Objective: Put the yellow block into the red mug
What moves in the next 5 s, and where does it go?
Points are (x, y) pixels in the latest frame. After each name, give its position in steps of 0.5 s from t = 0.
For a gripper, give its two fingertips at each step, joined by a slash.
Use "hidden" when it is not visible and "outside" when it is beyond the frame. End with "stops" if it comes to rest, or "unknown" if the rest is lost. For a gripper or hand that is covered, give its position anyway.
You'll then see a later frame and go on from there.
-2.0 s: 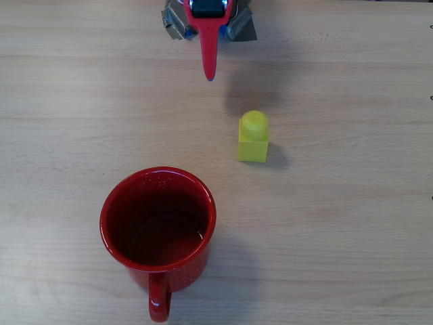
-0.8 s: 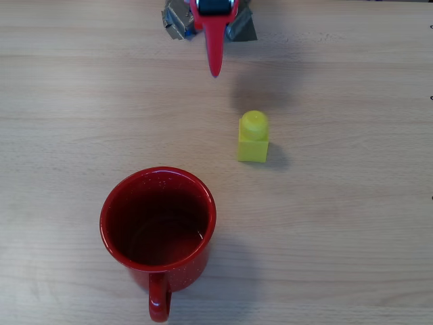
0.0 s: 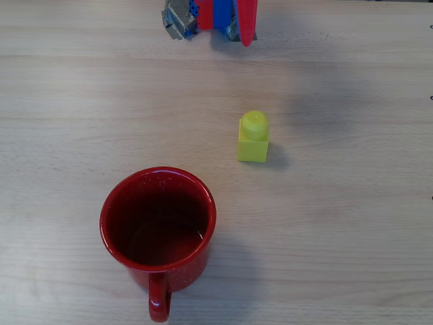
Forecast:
yellow block: (254, 137) (254, 137) (254, 137) (254, 137) (254, 137) (254, 137) (253, 138) (253, 137) (254, 115) (244, 75) (210, 56)
red and blue gripper: (246, 45)/(243, 44) (251, 93)/(248, 77) (248, 119)/(248, 89) (248, 139)/(248, 103) (249, 155)/(250, 116) (252, 164)/(252, 125) (252, 161)/(252, 129) (252, 156)/(252, 131) (254, 134)/(252, 111) (246, 94)/(244, 74) (211, 74)/(211, 57)

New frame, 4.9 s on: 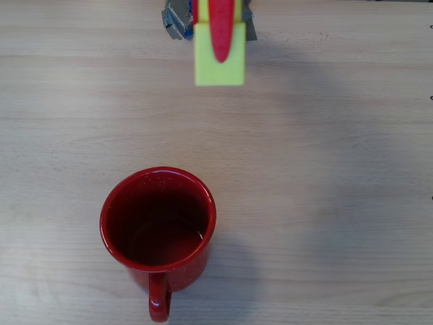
yellow block: (220, 43) (173, 110) (149, 156) (155, 187) (159, 222) (165, 235) (168, 234) stops
red and blue gripper: (221, 61)/(220, 45) (169, 129)/(177, 104) (143, 177)/(156, 148) (150, 209)/(160, 180) (151, 231)/(164, 195) (149, 240)/(164, 199) (154, 212)/(163, 197) (153, 162)/(159, 162) (161, 93)/(166, 98) (179, 89)/(183, 92) (198, 84)/(200, 87)

